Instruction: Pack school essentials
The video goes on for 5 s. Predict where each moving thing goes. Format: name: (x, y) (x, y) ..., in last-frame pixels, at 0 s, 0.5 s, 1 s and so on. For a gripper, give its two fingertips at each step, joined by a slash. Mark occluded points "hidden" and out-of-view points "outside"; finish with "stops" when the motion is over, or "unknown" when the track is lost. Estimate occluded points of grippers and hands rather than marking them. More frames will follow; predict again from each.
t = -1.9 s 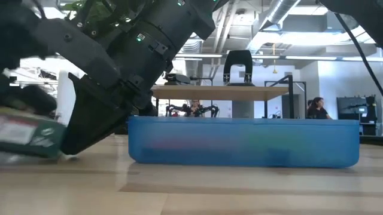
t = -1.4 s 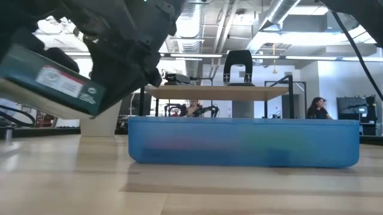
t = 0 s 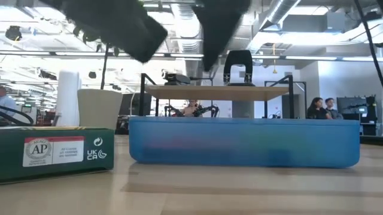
green and yellow crayon box: (48, 153) (48, 153) (48, 153) (52, 153) (60, 153) (59, 125) (80, 102) (101, 100) (119, 101) (127, 102) (128, 102)
robot's left gripper: (152, 44)/(152, 44) (71, 35)/(71, 35) (35, 118)/(35, 118) (9, 152)/(9, 152) outside outside (59, 27)/(59, 27) (101, 43)/(101, 43) (117, 37)/(117, 37) (127, 4)/(127, 4) outside
robot's right gripper: (204, 75)/(205, 75) (191, 23)/(191, 24) (124, 72)/(125, 73) (93, 121)/(110, 127) (113, 134)/(133, 138) (120, 138)/(139, 141) (119, 133)/(138, 137) (151, 142)/(165, 143) (177, 111)/(187, 117) (194, 96)/(202, 102) (204, 62)/(213, 68)

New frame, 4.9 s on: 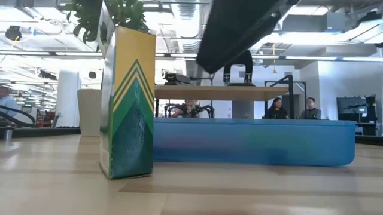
green and yellow crayon box: (128, 102) (128, 102) (128, 102) (128, 102) (128, 102) (128, 102) (128, 102) (129, 102) (129, 103) (128, 102) (127, 84)
robot's left gripper: outside (33, 20)/(31, 18) (69, 59)/(26, 43) (103, 93)/(67, 80) (105, 91)/(69, 77) (106, 88)/(70, 73) (111, 33)/(69, 17) (138, 11)/(74, 3) (155, 51)/(99, 55) (143, 68)/(93, 69) (116, 98)/(100, 99)
robot's right gripper: (203, 67)/(210, 73) (214, 48)/(223, 57) outside outside outside/(212, 15) outside/(203, 23) outside/(197, 43) (212, 1)/(215, 42) outside/(222, 36) outside/(221, 35) (221, 0)/(223, 37)

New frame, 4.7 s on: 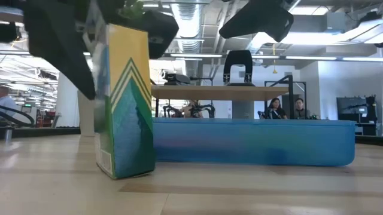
green and yellow crayon box: (123, 102) (129, 72) (164, 45) (209, 48) (217, 43) (214, 55) (228, 80) (236, 94) (236, 94) (236, 94) (233, 96)
robot's left gripper: (128, 92)/(92, 95) (116, 86)/(103, 87) (148, 44)/(138, 48) (195, 51)/(190, 55) (207, 55)/(203, 59) (208, 60)/(201, 69) (214, 58)/(198, 79) (202, 50)/(188, 68) (122, 11)/(115, 12) outside outside
robot's right gripper: outside/(221, 35) outside/(224, 34) outside/(239, 1) outside outside/(243, 8) outside/(237, 17) outside/(237, 17) outside/(241, 24) (261, 45)/(243, 57) (262, 75)/(235, 79) (249, 91)/(220, 93)

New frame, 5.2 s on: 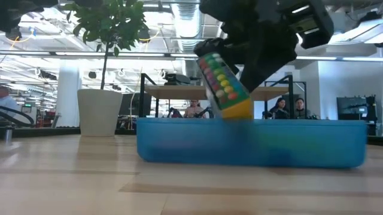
green and yellow crayon box: (229, 97) (199, 114) (193, 118) (193, 118) (193, 118) (193, 118) (193, 118) (193, 118) (187, 116) (197, 118) (197, 117)
translucent blue pencil case: (251, 142) (258, 143) (259, 143) (259, 143) (259, 143) (259, 143) (259, 143) (259, 143) (253, 143) (251, 143) (249, 143)
robot's left gripper: outside outside outside outside (102, 15)/(96, 13) (154, 71)/(150, 70) (148, 90)/(145, 90) (147, 93)/(143, 93) (146, 100)/(143, 100) (157, 104)/(154, 105) (173, 83)/(171, 83)
robot's right gripper: (242, 98)/(212, 101) (226, 79)/(208, 85) (251, 79)/(218, 82) (237, 84)/(211, 87) (236, 86)/(213, 89) (255, 91)/(230, 94) (252, 121)/(243, 121) (247, 145)/(246, 145) (230, 142)/(229, 142) (238, 122)/(237, 122) (264, 100)/(264, 100)

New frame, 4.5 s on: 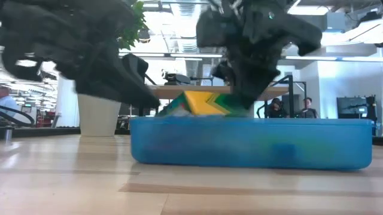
green and yellow crayon box: (197, 118) (197, 117) (197, 117) (197, 116) (193, 117) (190, 119) (189, 123) (187, 128) (187, 131) stops
translucent blue pencil case: (251, 143) (249, 143) (247, 143) (245, 143) (238, 144) (233, 138) (231, 125) (229, 111) (228, 107) (229, 117) (226, 124)
robot's left gripper: (157, 104)/(154, 105) (173, 83)/(171, 83) (137, 48)/(135, 47) (139, 119)/(138, 119) (166, 138)/(166, 138) (170, 133)/(170, 133) (173, 118)/(173, 118) (172, 58)/(171, 57) (145, 61)/(142, 60) (125, 50)/(120, 48) (109, 53)/(103, 50)
robot's right gripper: (238, 122)/(237, 122) (264, 100)/(264, 100) (263, 69)/(263, 69) (287, 134)/(287, 134) (284, 145)/(284, 145) (271, 125)/(271, 125) (268, 100)/(268, 100) (263, 71)/(263, 71) (263, 62)/(263, 63) (250, 64)/(250, 64) (229, 82)/(229, 83)

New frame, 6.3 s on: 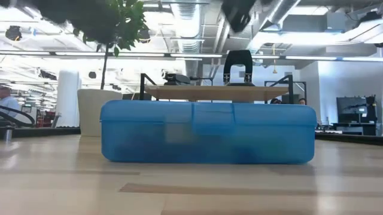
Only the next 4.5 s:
robot's left gripper: (117, 26)/(114, 24) (84, 5)/(80, 3) outside (82, 20)/(82, 20) (77, 25)/(77, 25) (60, 11)/(60, 11) (67, 28)/(67, 28) stops
robot's right gripper: outside outside (272, 11)/(272, 12) (292, 31)/(291, 31) (299, 44)/(298, 44) (298, 56)/(298, 56) stops

